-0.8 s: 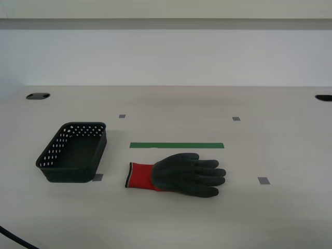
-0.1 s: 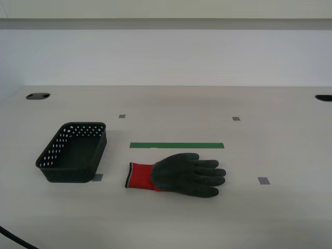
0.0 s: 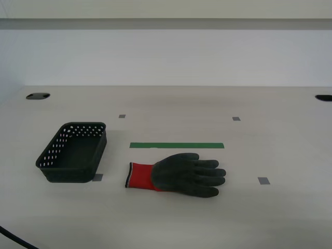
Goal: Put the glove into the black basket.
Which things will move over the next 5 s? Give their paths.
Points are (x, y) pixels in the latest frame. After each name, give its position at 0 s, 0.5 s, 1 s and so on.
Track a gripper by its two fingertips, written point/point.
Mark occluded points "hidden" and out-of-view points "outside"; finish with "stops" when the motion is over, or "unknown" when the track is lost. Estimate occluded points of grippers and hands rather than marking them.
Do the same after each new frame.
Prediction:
black glove with red cuff: (177, 175) (177, 175) (177, 175) (177, 175) (177, 176) (176, 176) (176, 176) (175, 178) (181, 162) (166, 133) (102, 114)
robot's left gripper: outside (104, 40)/(105, 40) (149, 99)/(149, 99) (178, 148)/(178, 148) (183, 161)/(186, 163) (175, 153)/(191, 165) (171, 161)/(188, 173) (168, 173)/(184, 183) (179, 172)/(179, 172) (170, 122)/(170, 122) (100, 86)/(100, 86)

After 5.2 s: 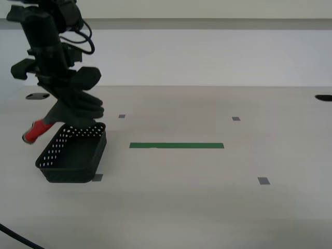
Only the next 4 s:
black glove with red cuff: (69, 114) (69, 136) (67, 139) (64, 145) stops
robot's left gripper: (68, 106)/(68, 106) (70, 127)/(70, 127) (60, 127)/(75, 129) (66, 105)/(75, 106) (71, 105)/(71, 105) stops

